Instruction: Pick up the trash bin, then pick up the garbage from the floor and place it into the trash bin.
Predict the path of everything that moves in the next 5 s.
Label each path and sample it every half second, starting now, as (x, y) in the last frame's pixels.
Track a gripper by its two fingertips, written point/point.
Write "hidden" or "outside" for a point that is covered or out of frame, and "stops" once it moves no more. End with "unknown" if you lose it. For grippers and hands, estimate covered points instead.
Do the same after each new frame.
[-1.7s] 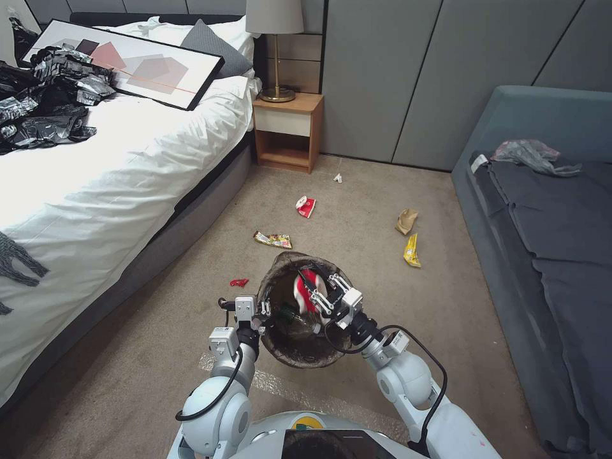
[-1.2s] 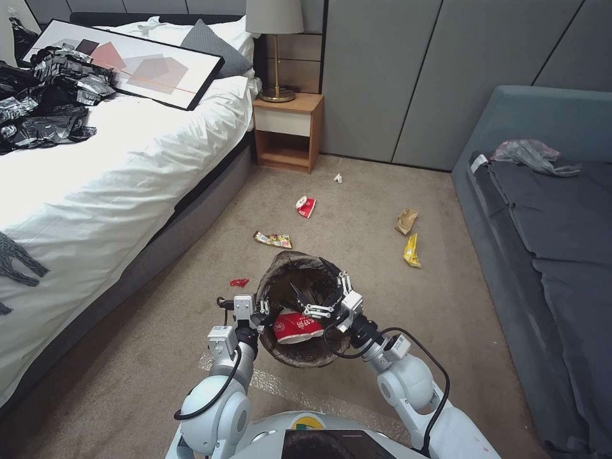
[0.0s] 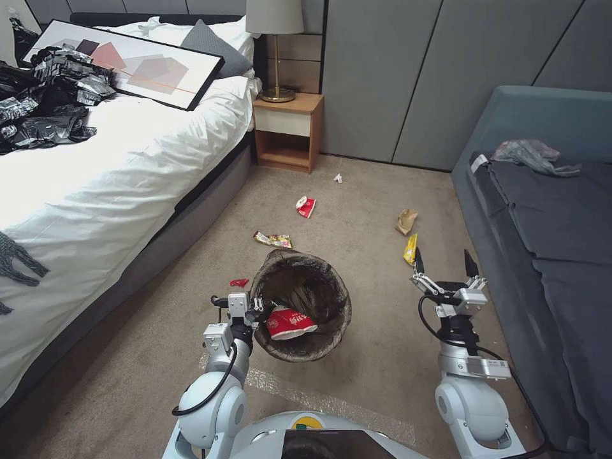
yellow snack wrapper: (411, 251) (413, 256) (416, 261) (430, 293) (447, 332) (452, 345) stops
brown paper bag: (406, 221) (409, 225) (411, 230) (422, 255) (436, 286) (441, 296) stops
crumpled white tissue: (338, 178) (338, 180) (339, 183) (343, 198) (347, 216) (348, 222) stops
robot's right gripper: (467, 251)/(420, 249) (466, 257)/(420, 254) (471, 256)/(425, 252) (474, 255)/(428, 251) (475, 253)/(428, 250) (475, 251)/(427, 249) (474, 252)/(426, 249) (473, 252)/(425, 250) (472, 252)/(425, 250) (475, 262)/(431, 256) (489, 264)/(445, 256)

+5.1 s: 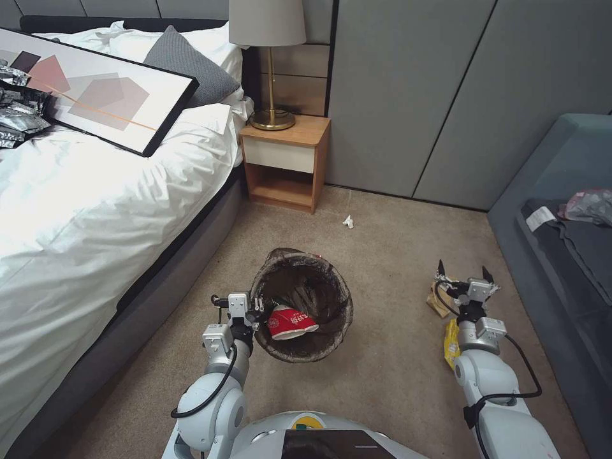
trash bin with black liner: (301, 306) (302, 307) (302, 308) (302, 308) (302, 309) (302, 309) (303, 309) (304, 310) (308, 314) stops
crushed red paper cup: (292, 323) (292, 324) (292, 325) (292, 325) (292, 325) (292, 325) (292, 325) (293, 327) (298, 331) stops
yellow snack wrapper: (452, 345) (452, 345) (452, 345) (452, 345) (452, 345) (453, 346) (455, 335) (432, 285) (359, 257) (311, 291) (303, 303)
robot's left gripper: (262, 284)/(263, 284) (263, 285)/(264, 285) (263, 286)/(264, 286) (263, 286)/(264, 286) (263, 286)/(264, 285) (263, 286)/(264, 286) (263, 286)/(264, 286) (265, 288)/(267, 288) (271, 291)/(272, 291) stops
robot's right gripper: (488, 266)/(445, 258) (472, 300)/(435, 294) (472, 322)/(437, 315) (481, 340)/(445, 332) (471, 346)/(447, 340) (458, 343)/(453, 341) (456, 338)/(456, 338) (441, 259)/(441, 259) (330, 257)/(330, 257) (298, 296)/(298, 296) (306, 289)/(293, 309)

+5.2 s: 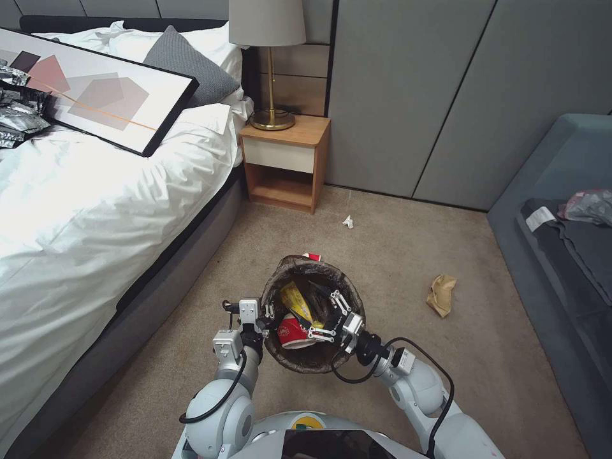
brown paper bag: (441, 296) (441, 296) (441, 296) (441, 296) (441, 296) (450, 313) (456, 326) (457, 328) (457, 328) (458, 324) (463, 324)
crumpled white tissue: (348, 222) (348, 222) (348, 222) (348, 222) (348, 222) (350, 232) (352, 239) stops
robot's right gripper: (310, 286)/(292, 312) (327, 267)/(299, 300) (384, 230)/(342, 250) (461, 268)/(414, 268) (466, 279)/(420, 277) (471, 276)/(425, 273) (493, 266)/(444, 261) (498, 278)/(454, 270) (468, 319)/(433, 312) (470, 321)/(436, 313) (472, 332)/(451, 326)

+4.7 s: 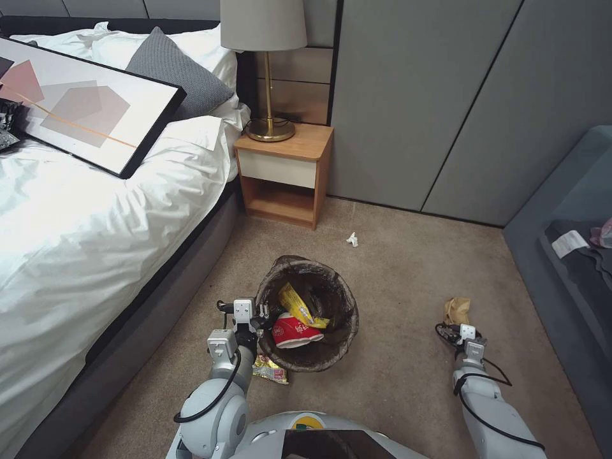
brown paper bag: (458, 321) (466, 326) (468, 326) (468, 302) (424, 244) (321, 261) (300, 277) (299, 293) (307, 312) (307, 309) (302, 308)
robot's right gripper: (481, 331)/(448, 322) (469, 331)/(455, 327) (464, 328)/(459, 326) (462, 325)/(458, 324) (462, 302)/(459, 301) (368, 237)/(365, 238) (292, 297)/(290, 299) (300, 303)/(292, 314) (311, 295)/(289, 326) (343, 262)/(310, 290) (457, 246)/(408, 251)

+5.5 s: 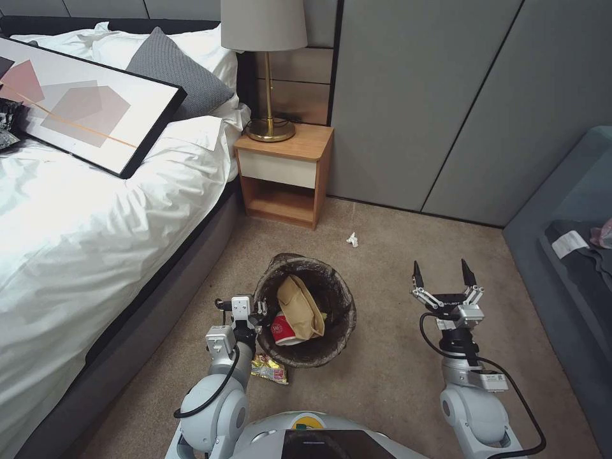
crumpled white tissue: (352, 240) (354, 248) (358, 272) (366, 306) stops
robot's right gripper: (464, 261)/(418, 263) (471, 259)/(425, 260) (468, 259)/(422, 260) (464, 254)/(417, 257) (446, 247)/(402, 252) (404, 262)/(371, 272) (391, 289)/(364, 299) (378, 295)/(353, 304) (381, 298)/(356, 305) (385, 300)/(360, 305) (381, 295)/(356, 302)

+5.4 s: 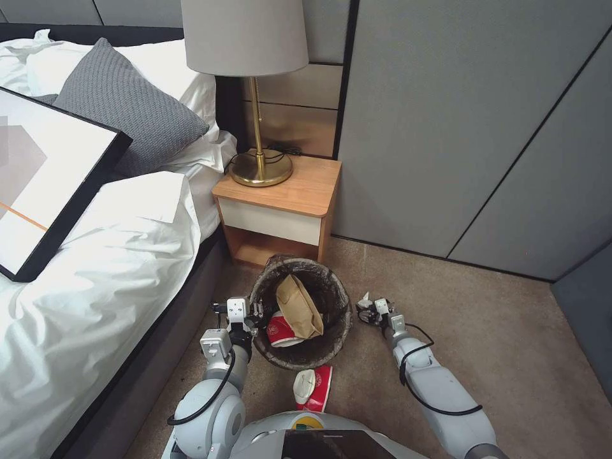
crumpled white tissue: (365, 303) (367, 302) (367, 299) (371, 298) (364, 256) (327, 256) (305, 306) (305, 332) (305, 347) stops
robot's right gripper: (381, 298)/(356, 304) (376, 297)/(361, 301) (366, 298)/(364, 299) (370, 296)/(369, 297) (368, 243)/(368, 243) (316, 273)/(316, 273) (305, 307)/(302, 312) (313, 294)/(297, 321) (328, 272)/(300, 306) (431, 262)/(387, 266) (443, 278)/(399, 280)

